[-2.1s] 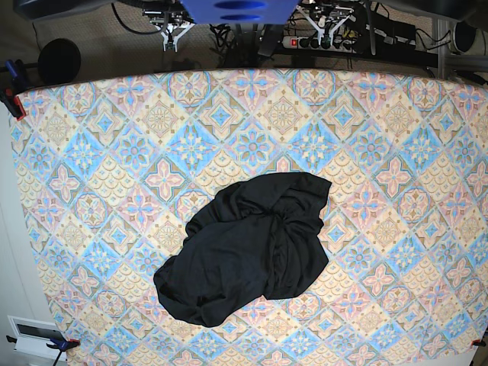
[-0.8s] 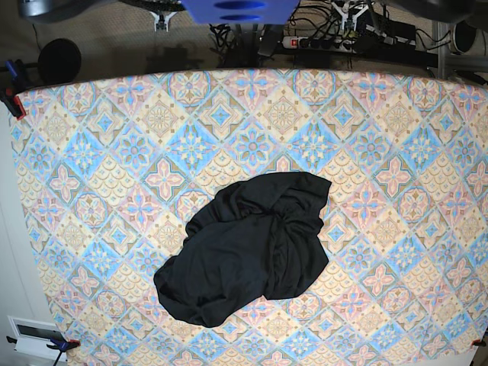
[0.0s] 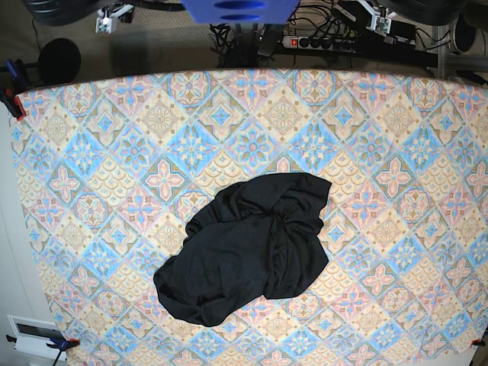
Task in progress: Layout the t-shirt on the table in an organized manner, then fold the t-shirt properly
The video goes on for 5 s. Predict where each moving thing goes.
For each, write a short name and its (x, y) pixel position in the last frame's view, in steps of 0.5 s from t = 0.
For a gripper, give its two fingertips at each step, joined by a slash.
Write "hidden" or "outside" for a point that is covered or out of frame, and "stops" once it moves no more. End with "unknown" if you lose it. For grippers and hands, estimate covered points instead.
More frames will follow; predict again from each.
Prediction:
black long-sleeved t-shirt: (248, 246) (248, 246) (248, 246) (248, 246) (248, 246) (252, 246) (285, 226) (311, 209) stops
robot's left gripper: (364, 25)/(363, 24) (366, 73)/(365, 73) (350, 155)/(349, 154) (333, 190)/(321, 189) (309, 200)/(299, 200) (356, 175)/(356, 175) (452, 147)/(452, 147) outside/(486, 121) (485, 116)/(482, 117) (467, 112)/(464, 114) (468, 114)/(465, 115)
robot's right gripper: (132, 19)/(132, 19) (131, 37)/(131, 37) (132, 85)/(132, 85) (159, 116)/(154, 116) (162, 118)/(154, 118) (167, 122)/(158, 122) (189, 164)/(180, 165) (211, 178)/(198, 181) (223, 167)/(209, 170) (241, 175)/(227, 179) (240, 182)/(226, 186)

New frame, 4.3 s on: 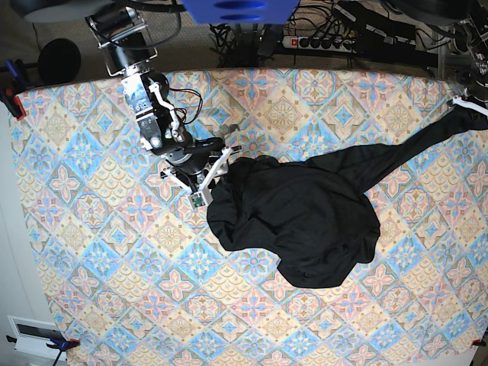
black long-sleeved t-shirt: (313, 207) (313, 207) (313, 207) (313, 207) (306, 201) (294, 191) (284, 187) stops
robot's left gripper: (474, 117)/(471, 118) (468, 114)/(465, 115) (465, 114)/(462, 115) (461, 119)/(458, 121) (439, 145)/(436, 146) (401, 208)/(397, 208) (364, 225)/(360, 224) (267, 223)/(259, 217) (221, 194)/(216, 185) (218, 246)/(218, 245) (217, 224)/(208, 212)
robot's right gripper: (229, 176)/(215, 180) (241, 188)/(227, 191) (247, 180)/(233, 183) (240, 179)/(240, 180) (200, 184)/(199, 185) (157, 147)/(156, 148) (134, 151)/(133, 151) (145, 174)/(144, 174) stops

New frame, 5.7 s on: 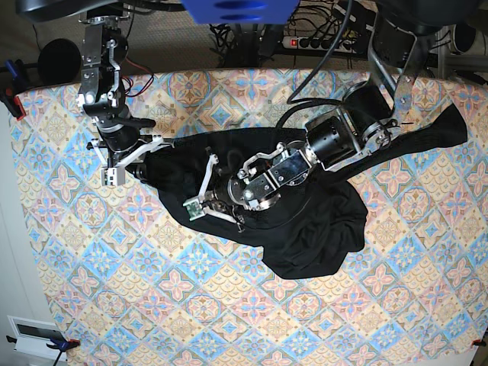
black long-sleeved t-shirt: (284, 191) (283, 193) (283, 195) (283, 197) (280, 197) (280, 197) (280, 197) (279, 197) (288, 204) (279, 217) (282, 217)
robot's left gripper: (197, 193)/(197, 192) (199, 281)/(199, 280) (219, 320)/(219, 319) (235, 325)/(234, 324) (273, 281)/(272, 280) (292, 253)/(284, 247) (294, 232)/(282, 224) (294, 219)/(292, 218) (298, 313)/(297, 313) (263, 359)/(262, 358) (338, 311)/(322, 308)
robot's right gripper: (147, 172)/(146, 172) (147, 174)/(146, 174) (148, 176)/(148, 176) (143, 201)/(142, 201) (124, 187)/(114, 185) (155, 194)/(144, 193) (191, 201)/(176, 204) (229, 180)/(215, 187) (231, 171)/(219, 182) (207, 188)/(193, 196) (202, 188)/(187, 195)

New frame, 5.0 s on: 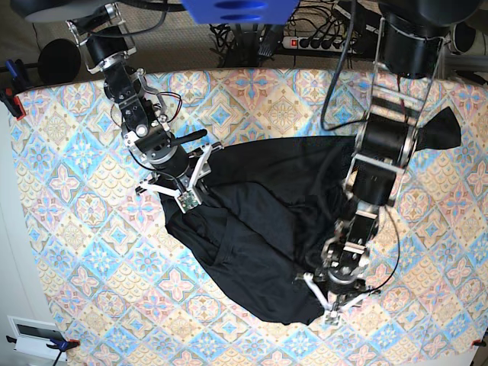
robot's left gripper: (338, 311)/(322, 308) (339, 232)/(324, 228) (325, 210)/(323, 209) (326, 186)/(325, 186) (340, 158)/(339, 158) (344, 153)/(343, 153) (344, 154)/(343, 153) (343, 154)/(342, 154) (358, 172)/(357, 171) (382, 201)/(379, 201) (388, 215)/(372, 215)
robot's right gripper: (202, 188)/(187, 195) (196, 189)/(182, 195) (213, 212)/(200, 221) (227, 228)/(216, 238) (255, 220)/(245, 231) (249, 214)/(242, 223) (227, 259)/(226, 259) (193, 317)/(192, 318) (182, 293)/(169, 297) (206, 236)/(193, 242) (211, 227)/(198, 233)

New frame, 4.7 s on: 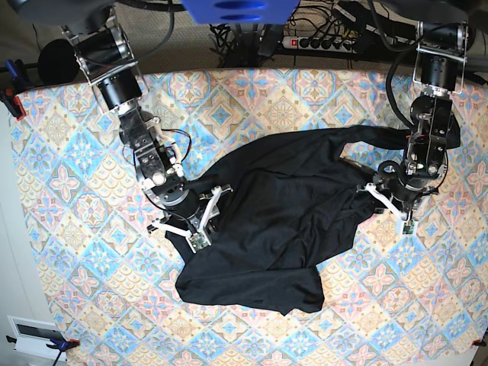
black long-sleeved t-shirt: (282, 218) (282, 218) (282, 218) (282, 218) (282, 218) (287, 220) (290, 227) (290, 225) stops
robot's left gripper: (389, 210)/(376, 210) (388, 223)/(373, 225) (363, 212)/(348, 211) (379, 227)/(364, 229) (375, 210)/(361, 212) (396, 276)/(396, 277) (455, 343)/(454, 343) (483, 312)/(474, 316) (407, 257)/(397, 259) (361, 240)/(352, 242) (351, 244)/(341, 246)
robot's right gripper: (209, 227)/(196, 233) (211, 227)/(198, 233) (212, 228)/(199, 234) (213, 230)/(200, 237) (212, 230)/(199, 237) (215, 218)/(202, 224) (216, 210)/(203, 216) (215, 203)/(202, 210) (215, 205)/(202, 211) (217, 203)/(204, 210) (213, 208)/(200, 214)

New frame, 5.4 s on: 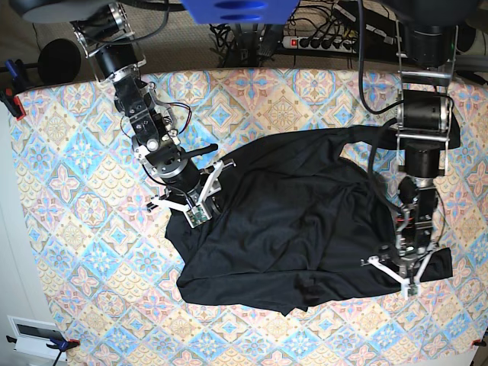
black long-sleeved t-shirt: (297, 224) (298, 224) (300, 225) (301, 225) (311, 229) (321, 234) (326, 236) stops
robot's left gripper: (392, 268)/(391, 268) (470, 297)/(469, 297) (464, 276)/(461, 278) (434, 205)/(422, 213) (404, 205)/(392, 213) (450, 293)/(449, 294) (456, 296)/(445, 302) (449, 227)/(432, 240) (430, 192)/(417, 203) (426, 192)/(413, 202) (424, 192)/(411, 202)
robot's right gripper: (214, 208)/(200, 214) (214, 207)/(201, 214) (216, 198)/(202, 204) (215, 195)/(202, 201) (215, 195)/(202, 201) (210, 187)/(196, 193) (211, 186)/(198, 193) (203, 191)/(190, 197) (200, 238)/(187, 242) (210, 232)/(197, 236) (203, 228)/(190, 232)

